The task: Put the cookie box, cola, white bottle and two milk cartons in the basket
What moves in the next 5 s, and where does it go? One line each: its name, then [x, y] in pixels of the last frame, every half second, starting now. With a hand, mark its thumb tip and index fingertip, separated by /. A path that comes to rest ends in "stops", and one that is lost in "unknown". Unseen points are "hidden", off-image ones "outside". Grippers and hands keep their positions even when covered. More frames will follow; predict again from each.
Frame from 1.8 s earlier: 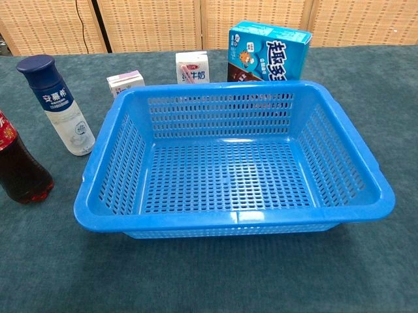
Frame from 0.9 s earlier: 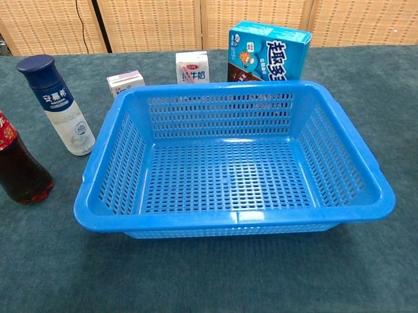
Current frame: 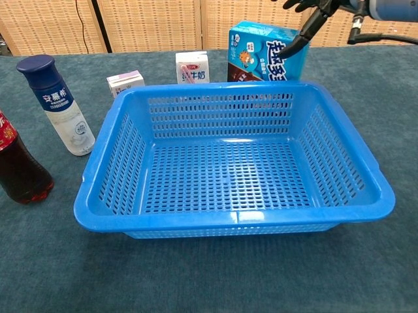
blue cookie box: [265, 65] [265, 65] [270, 35] [289, 5] [269, 37] [275, 76] [266, 99] [259, 104] stops
right robot hand: [280, 55]/[272, 0] [263, 64]/[253, 23] [265, 24]/[263, 0] outside [267, 10]/[268, 0] [273, 59]/[260, 28] [286, 79]/[252, 23] [358, 44]/[335, 5] outside outside outside

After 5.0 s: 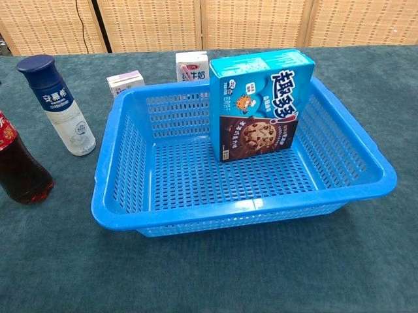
cola bottle: [10, 153] [5, 136] [6, 99] [63, 53] [178, 78] [205, 118] [196, 130] stops
left robot hand: outside outside outside outside [168, 101]/[185, 30] [200, 154]/[219, 82] [165, 135]/[199, 30] outside outside [22, 110]/[18, 49] [60, 112]/[58, 60]

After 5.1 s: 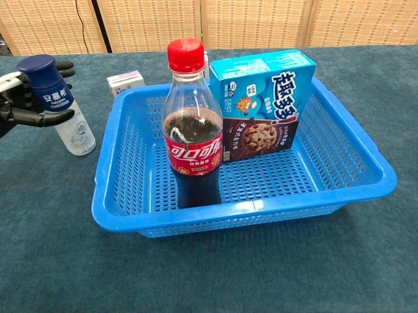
cola bottle: [194, 132] [194, 132] [194, 132] [194, 132] [194, 132] [212, 143] [195, 140] [185, 138] stops
white bottle with blue cap: [59, 107] [57, 97] [45, 59] [125, 36] [160, 86] [188, 129] [231, 164] [256, 185] stops
left robot hand: [73, 113]/[72, 65] [71, 97]/[91, 86] [57, 54]/[84, 47] [137, 22]/[168, 17] [175, 83]/[185, 62] [176, 127]/[192, 50] [102, 79]/[105, 27] [68, 62]/[63, 20] [96, 84]/[93, 37] [118, 92]/[125, 58] [132, 84]/[132, 63]

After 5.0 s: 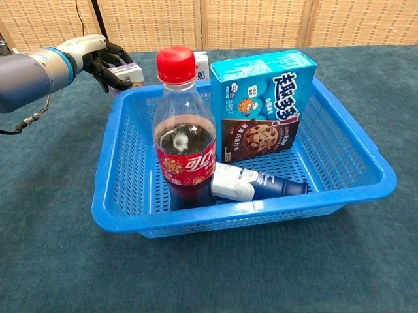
purple and white carton: [129, 87] [123, 33] [133, 68] [152, 112] [170, 143] [173, 149] stops
white milk carton with straw: [193, 78] [193, 78] [193, 78] [193, 78] [193, 78] [193, 78] [193, 78] [193, 78] [199, 60] [188, 10] [135, 44]
left robot hand: [132, 84]/[132, 63] [124, 25]/[121, 1] [133, 65]/[157, 38] [151, 107]/[172, 68] [146, 84]/[166, 20] [152, 44]/[156, 1] [167, 66]/[185, 21] [184, 70]/[201, 46] [186, 55]/[198, 33] [171, 1]/[186, 0] [125, 42]/[138, 1]

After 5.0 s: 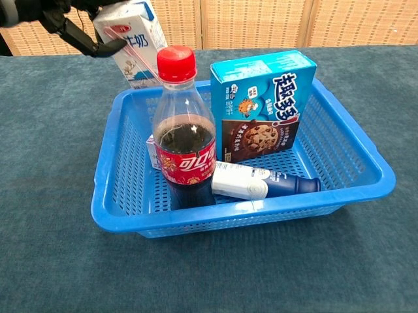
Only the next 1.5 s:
cola bottle: [185, 137] [182, 128] [184, 133] [184, 135]
white milk carton with straw: [135, 44] [157, 77] [176, 109] [176, 109]
left robot hand: [125, 42]/[138, 1] [151, 78]/[166, 43] [151, 74]/[179, 23] [86, 69]/[81, 7]

